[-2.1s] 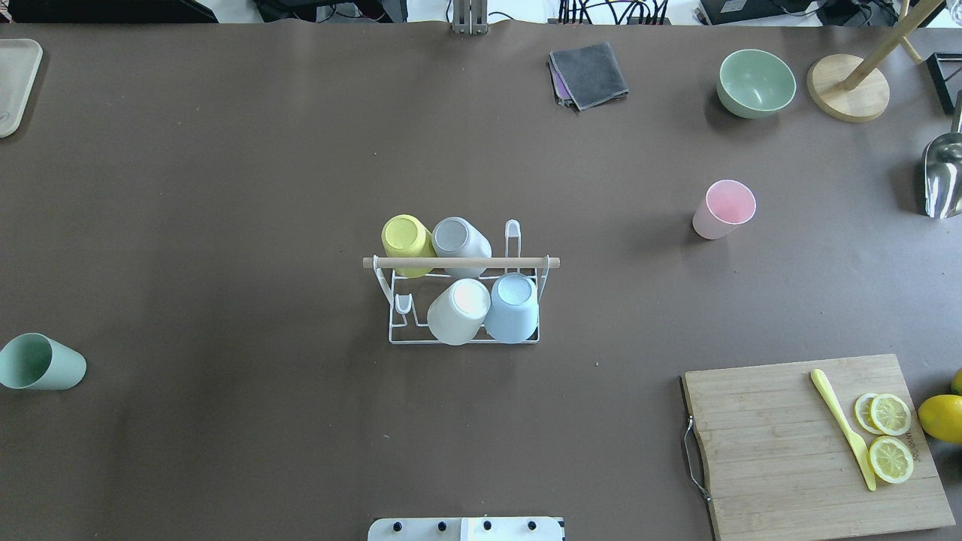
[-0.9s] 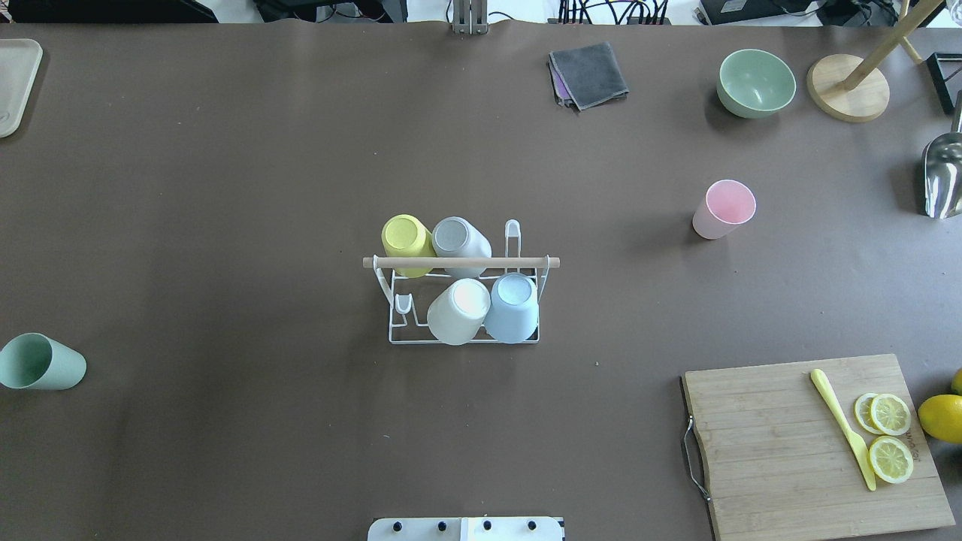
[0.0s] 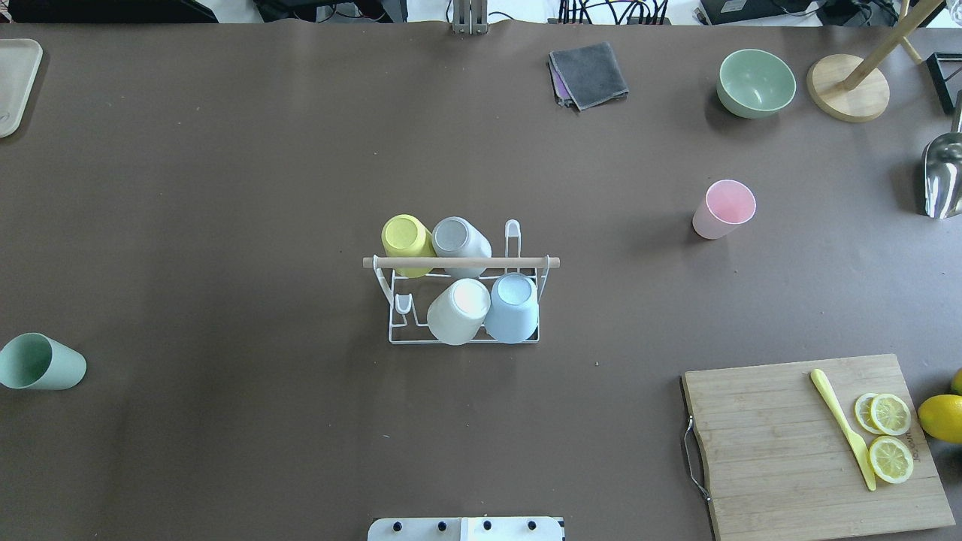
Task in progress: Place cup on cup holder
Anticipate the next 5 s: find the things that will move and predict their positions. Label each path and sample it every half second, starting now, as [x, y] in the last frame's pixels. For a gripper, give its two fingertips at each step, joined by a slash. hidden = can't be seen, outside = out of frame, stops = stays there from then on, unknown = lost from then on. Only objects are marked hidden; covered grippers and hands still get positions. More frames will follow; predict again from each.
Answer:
robot's left gripper: outside outside outside outside outside outside outside outside outside/[0, 242] outside/[42, 258] [31, 271]/[83, 287]
robot's right gripper: outside outside outside outside [955, 168]/outside [882, 148]/[944, 133] [811, 142]/[863, 112] [736, 137]/[778, 102] [676, 174]/[705, 133] [672, 217]/[691, 174] [685, 233]/[698, 190]

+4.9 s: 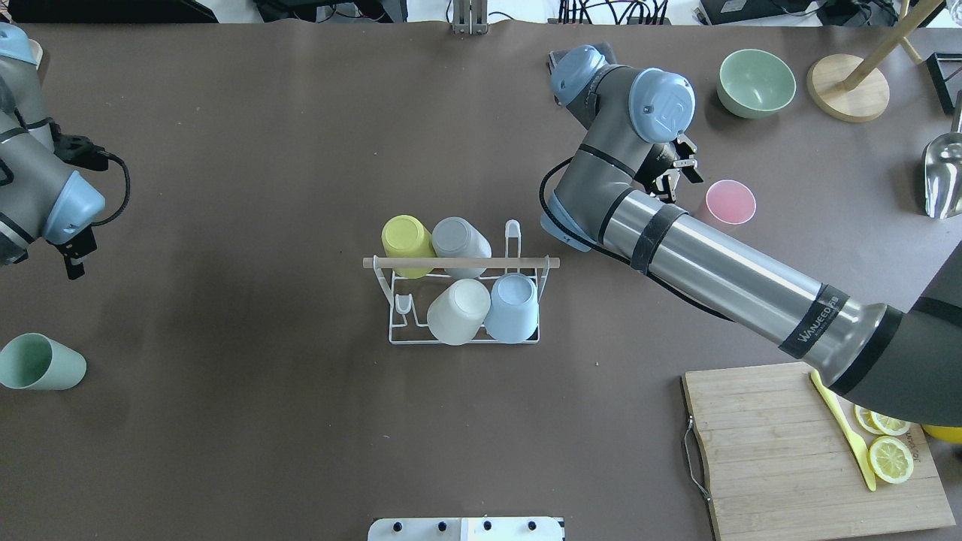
pink cup: [724, 209] [724, 209] [724, 209] [730, 209] [737, 210] [764, 201] [799, 189] [828, 177] [848, 166] [853, 154] [840, 144]
robot's left gripper: [22, 262]/[74, 277] [41, 287]/[94, 302] [33, 305]/[86, 321] [27, 314]/[80, 330] [25, 322]/[78, 338] [26, 325]/[81, 340] [32, 334]/[86, 348] [37, 344]/[90, 358] [36, 348]/[90, 362] [33, 351]/[87, 366] [32, 354]/[86, 369]
robot's right gripper: [680, 230]/[695, 186] [694, 239]/[705, 195] [705, 241]/[714, 197] [716, 244]/[724, 201] [726, 247]/[732, 203] [737, 244]/[743, 210] [769, 225]/[776, 189] [814, 214]/[830, 176] [828, 202]/[853, 169] [820, 179]/[849, 155] [802, 167]/[825, 144]

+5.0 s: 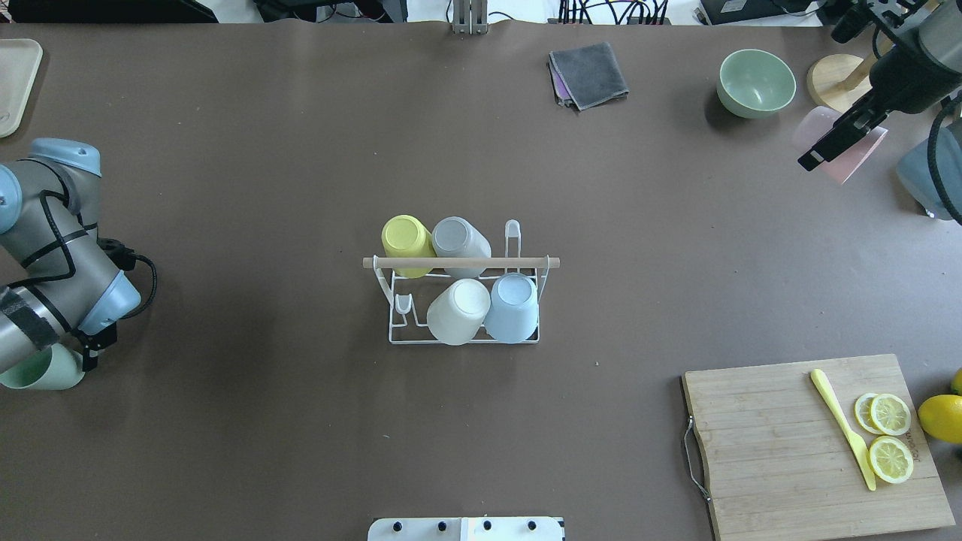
pink cup: [840, 144] [806, 121] [774, 93] [724, 64] [643, 63] [566, 96] [547, 155] [542, 160] [525, 156] [517, 154] [507, 158]
mint green cup: [42, 362] [42, 362] [40, 364] [35, 368] [26, 370] [15, 326] [27, 263] [33, 225] [41, 201] [77, 184] [140, 170]
robot's left gripper: [32, 354]/[86, 369] [31, 356]/[85, 370] [30, 359]/[83, 373] [32, 369]/[72, 379] [20, 370]/[61, 381] [4, 329]/[44, 343] [21, 263]/[61, 280] [44, 217]/[84, 236] [39, 185]/[78, 204] [72, 168]/[109, 182] [142, 149]/[172, 166]
robot's right gripper: [802, 167]/[825, 144] [780, 149]/[795, 118] [749, 124]/[759, 85] [698, 88]/[713, 46] [605, 82]/[627, 41] [518, 112]/[545, 72] [507, 165]/[536, 128] [504, 173]/[532, 136] [491, 170]/[518, 134] [482, 168]/[509, 132] [471, 174]/[498, 137]

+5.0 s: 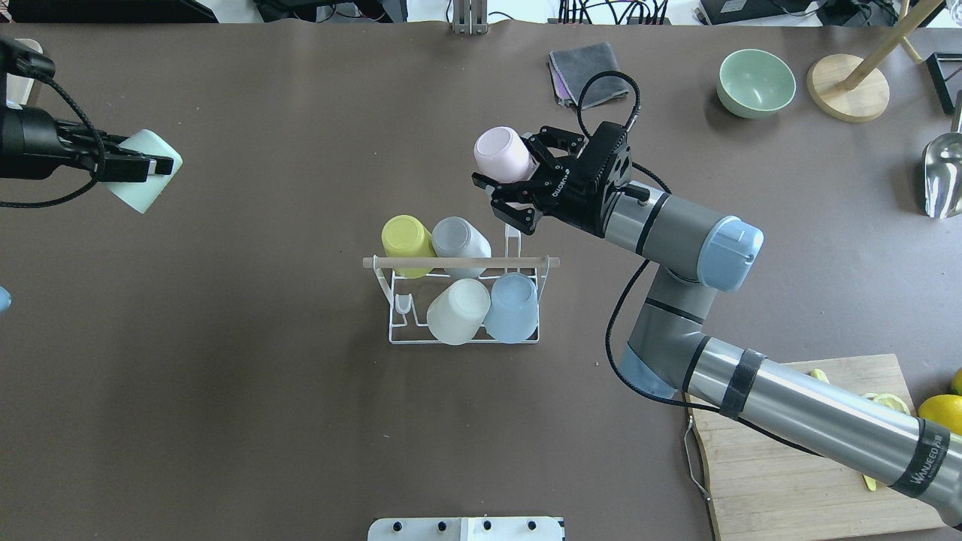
pink cup: [507, 158] [499, 174] [496, 192] [501, 191] [507, 194] [506, 198] [505, 204] [507, 214] [512, 225] [517, 237] [519, 242]
mint green cup: [140, 170] [186, 159] [234, 153] [263, 152] [308, 207] [343, 273] [369, 292] [382, 286] [385, 278] [388, 270] [392, 266]
robot's left gripper: [142, 149]/[172, 166] [185, 128]/[207, 150] [241, 124]/[259, 150] [260, 115]/[278, 145] [304, 170]/[330, 206] [339, 241]/[369, 278] [367, 263]/[398, 299] [378, 252]/[411, 287] [385, 239]/[418, 273] stops
robot's right gripper: [471, 174]/[498, 137] [463, 197]/[486, 158] [464, 213]/[484, 173] [469, 214]/[487, 173] [476, 219]/[491, 176] [476, 223]/[490, 180] [474, 229]/[488, 187] [484, 240]/[497, 197] [500, 252]/[515, 197] [496, 249]/[512, 195] [493, 237]/[510, 185]

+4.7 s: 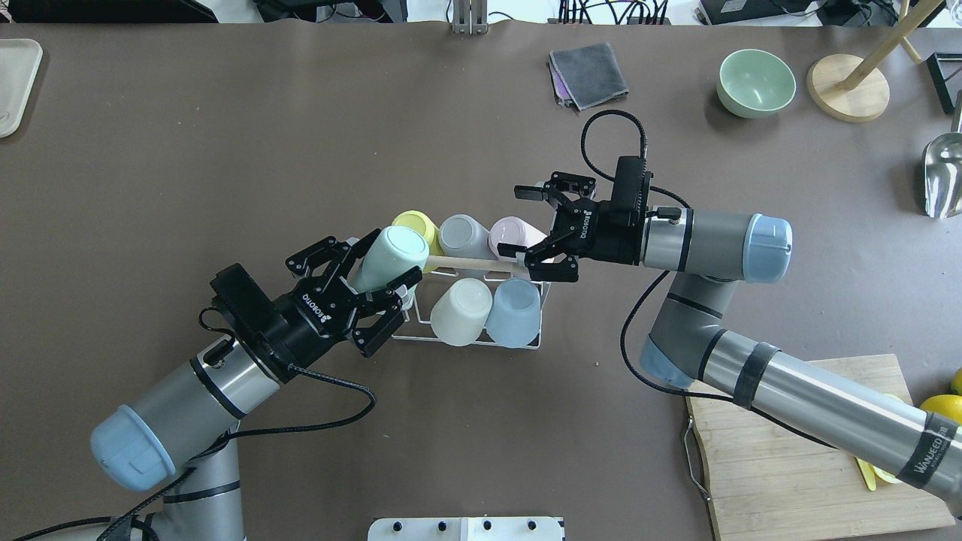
mint green cup: [389, 266] [393, 266] [397, 266] [400, 269] [403, 287] [405, 303] stops
robot's left gripper: [384, 237]/[417, 271] [385, 238]/[418, 271] [391, 239]/[424, 272] [394, 242]/[427, 274] [394, 247]/[426, 279] [379, 240]/[424, 286] [363, 197]/[412, 244] [326, 108]/[380, 158] [269, 100]/[316, 148] [220, 139]/[260, 182] [100, 225]/[136, 261]
robot's right gripper: [495, 245]/[511, 192] [492, 227]/[510, 175] [502, 188]/[518, 138] [555, 144]/[568, 100] [630, 118]/[640, 85] [675, 120]/[689, 93] [664, 98]/[685, 89] [665, 65]/[690, 60] [716, 95]/[737, 86] [779, 157]/[796, 143] [831, 222]/[844, 203]

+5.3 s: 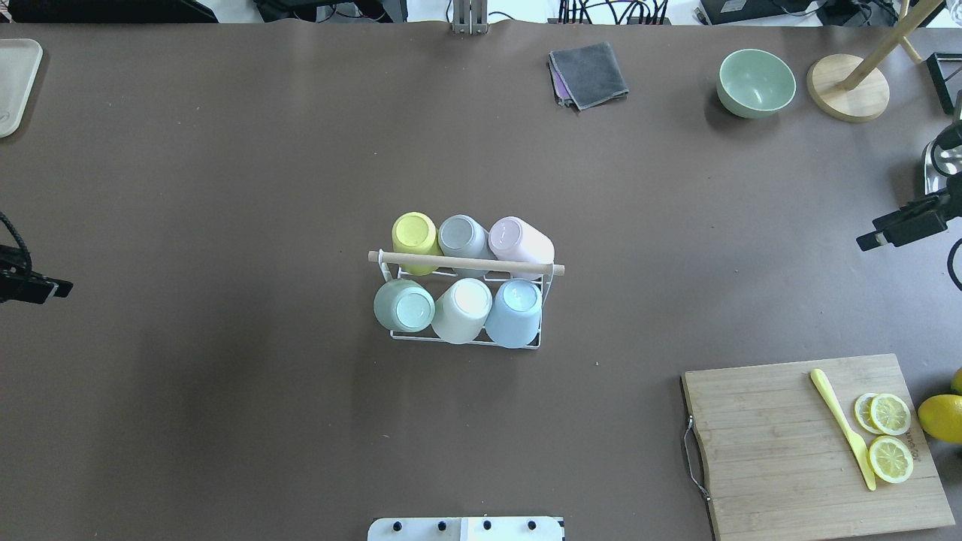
robot's left gripper: [25, 258]/[66, 288] outside outside outside outside outside outside stops
robot's right gripper: [855, 246]/[870, 229] [864, 248]/[884, 236] [844, 175]/[870, 173] [840, 135]/[875, 152] [863, 134]/[908, 155] [905, 147]/[960, 153] outside outside outside outside outside

